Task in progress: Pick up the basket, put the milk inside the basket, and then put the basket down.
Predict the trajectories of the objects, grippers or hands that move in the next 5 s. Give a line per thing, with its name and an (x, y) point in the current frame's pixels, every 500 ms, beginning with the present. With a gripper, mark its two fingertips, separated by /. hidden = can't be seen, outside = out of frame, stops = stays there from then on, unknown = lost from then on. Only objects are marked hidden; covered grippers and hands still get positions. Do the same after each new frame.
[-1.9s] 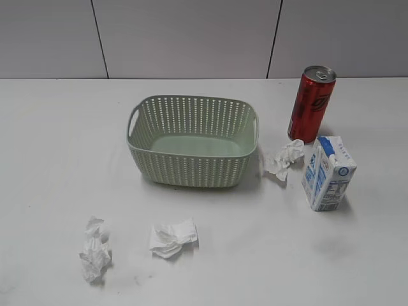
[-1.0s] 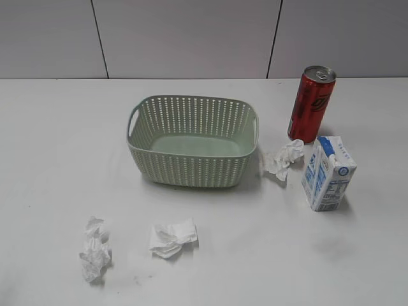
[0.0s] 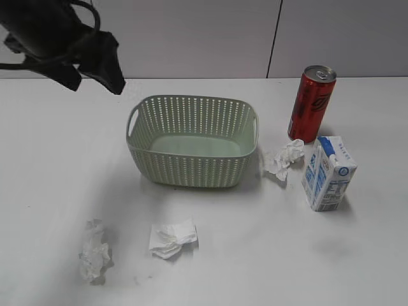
green plastic basket: (193, 141) (193, 141) (191, 141) (183, 141) (166, 117) (163, 104) (170, 103) (174, 103) (176, 103) stops
blue and white milk carton: (329, 173) (329, 173) (329, 173) (329, 173) (329, 173) (329, 173) (329, 173) (329, 173) (329, 173) (334, 169) (345, 160)
robot's left gripper: (81, 86)/(118, 90) (116, 127)/(148, 129) (137, 131)/(145, 131) (130, 131)/(130, 131) (102, 95)/(102, 95) (105, 90)/(105, 90) (108, 90)/(108, 90) (109, 90)/(109, 90) (111, 91)/(111, 91) stops
robot's right gripper: outside outside outside outside outside outside outside (380, 159)/outside (317, 154)/(360, 149) (303, 183)/(338, 179) (313, 185)/(332, 183)

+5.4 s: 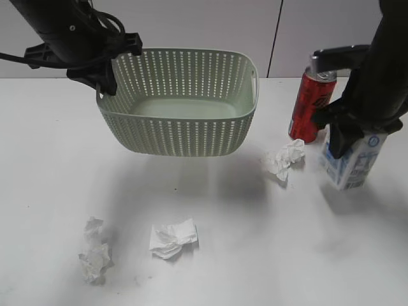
green plastic basket: (178, 102) (178, 103) (178, 114) (177, 118) (180, 119) (183, 119) (186, 117) (188, 115) (193, 124) (195, 143) (196, 145)
blue and white milk carton: (354, 152) (322, 45) (231, 38) (213, 100) (213, 112) (218, 111) (221, 107) (223, 105) (225, 114) (225, 134) (226, 137)
robot's left gripper: (113, 91)/(113, 91) (113, 91)/(113, 91) (114, 102)/(114, 102) (115, 102)/(115, 102) (114, 105)/(114, 105) (120, 104)/(120, 104) (123, 103)/(123, 103) (125, 101)/(125, 101) (133, 112)/(133, 112) (140, 134)/(140, 134) (120, 133)/(156, 127)
robot's right gripper: (331, 157)/(352, 154) (296, 46)/(318, 44) (206, 47)/(228, 44) (192, 113)/(212, 109) (191, 57)/(232, 49) outside outside outside stops

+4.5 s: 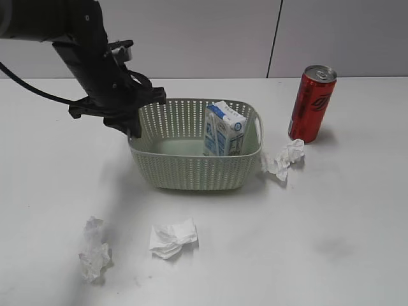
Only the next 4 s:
robot's left gripper: (140, 134)/(140, 134) (120, 132)/(156, 126) (53, 71)/(99, 73) outside outside stops

